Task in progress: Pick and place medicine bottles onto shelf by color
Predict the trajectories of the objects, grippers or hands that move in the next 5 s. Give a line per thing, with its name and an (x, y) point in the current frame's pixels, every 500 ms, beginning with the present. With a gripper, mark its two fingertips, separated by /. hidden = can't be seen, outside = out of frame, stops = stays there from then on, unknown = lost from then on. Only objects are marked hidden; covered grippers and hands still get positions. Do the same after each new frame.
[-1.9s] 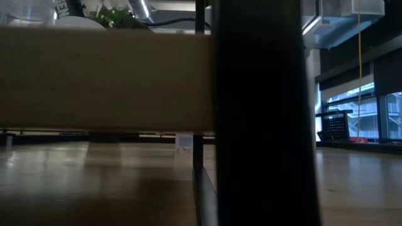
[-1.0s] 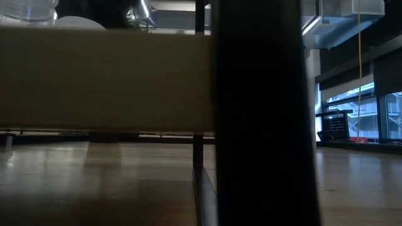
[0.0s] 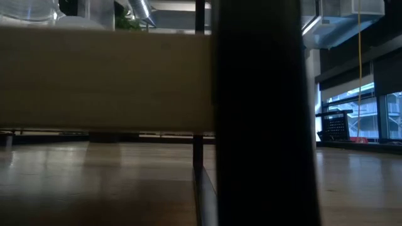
left gripper: (72, 53)/(106, 53) (67, 53)/(103, 53) (62, 53)/(101, 53) (59, 53)/(101, 53) (57, 52)/(101, 52) (55, 51)/(102, 51) (54, 50)/(102, 50) (52, 50)/(106, 50) (56, 50)/(115, 50) (69, 41)/(119, 41) (63, 44)/(107, 44)

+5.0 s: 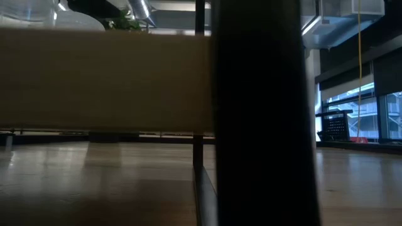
left gripper: (63, 44)/(107, 44) (63, 44)/(107, 44) (63, 44)/(107, 44) (63, 44)/(107, 44) (63, 44)/(107, 44) (63, 44)/(107, 44) (66, 47)/(110, 47) (69, 50)/(113, 50) stops
right gripper: outside outside outside outside outside (267, 114)/(293, 114) (270, 121)/(295, 121) (273, 127)/(298, 127) (276, 131)/(300, 131) (281, 137)/(300, 137) (282, 138)/(299, 138)

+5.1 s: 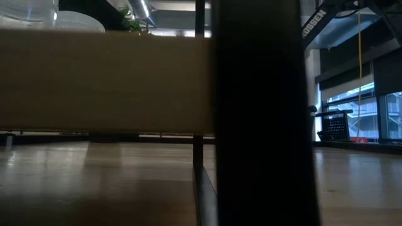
white medicine bottle: hidden hidden hidden hidden hidden hidden (188, 123) (187, 129) (192, 130) (192, 130) (199, 134)
left gripper: (69, 50)/(113, 50) (69, 50)/(113, 50) (67, 53)/(111, 53) (63, 56)/(107, 56) (60, 60)/(100, 60) stops
right gripper: (281, 138)/(299, 138) (264, 116)/(282, 116) (234, 88)/(252, 88) (195, 85)/(212, 85) (181, 97)/(196, 97) (182, 119)/(193, 119) (184, 132)/(195, 132) (183, 139)/(195, 137) (189, 141)/(200, 139) (189, 141)/(200, 139) (196, 145)/(203, 144)

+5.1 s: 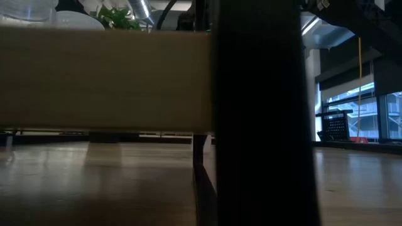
left gripper: (60, 60)/(100, 60) (60, 60)/(100, 60) (60, 60)/(100, 60) (60, 60)/(100, 60) (60, 60)/(100, 60) (60, 60)/(100, 60) (65, 60)/(105, 60) (94, 68)/(132, 68) (132, 80)/(166, 80) (157, 88)/(189, 88) (161, 93)/(193, 93)
right gripper: (197, 146)/(203, 144) (197, 146)/(203, 144) (193, 133)/(206, 133) (188, 120)/(210, 120) (185, 93)/(210, 93) (212, 73)/(240, 73) outside outside outside outside outside

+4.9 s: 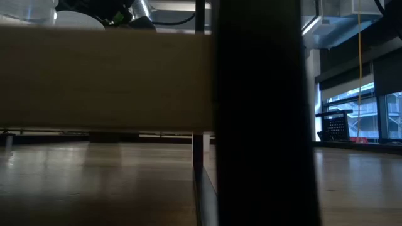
left gripper: (160, 91)/(192, 91) (170, 104)/(201, 104) (179, 113)/(209, 113) (187, 121)/(213, 121) (189, 122)/(210, 122) (181, 113)/(200, 113) (156, 90)/(177, 90) (131, 67)/(155, 67) outside outside outside

